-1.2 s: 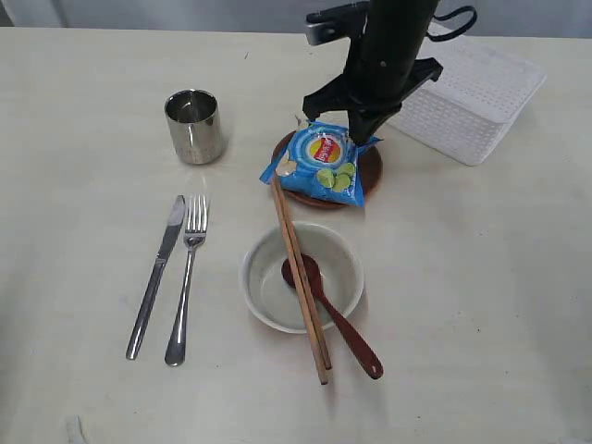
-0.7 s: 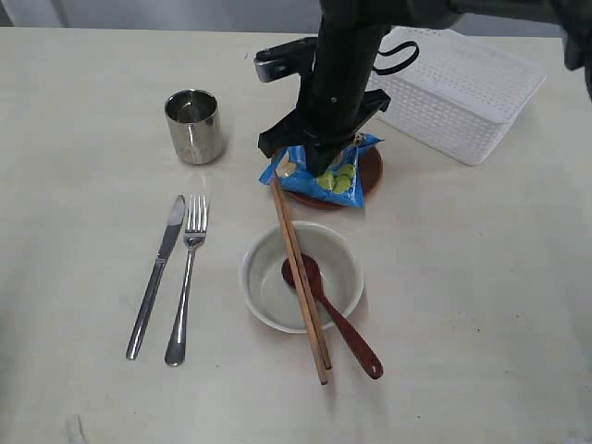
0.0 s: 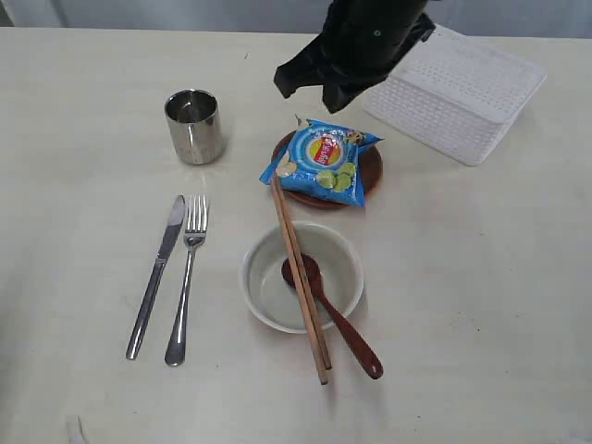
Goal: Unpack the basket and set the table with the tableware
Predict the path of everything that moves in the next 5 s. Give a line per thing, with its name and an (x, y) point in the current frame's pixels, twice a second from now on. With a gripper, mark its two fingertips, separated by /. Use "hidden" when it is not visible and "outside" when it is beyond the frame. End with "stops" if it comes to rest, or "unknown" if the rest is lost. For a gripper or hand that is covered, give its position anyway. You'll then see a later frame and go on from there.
robot's right gripper: (332, 106)/(333, 106) outside outside outside outside outside outside outside outside stops

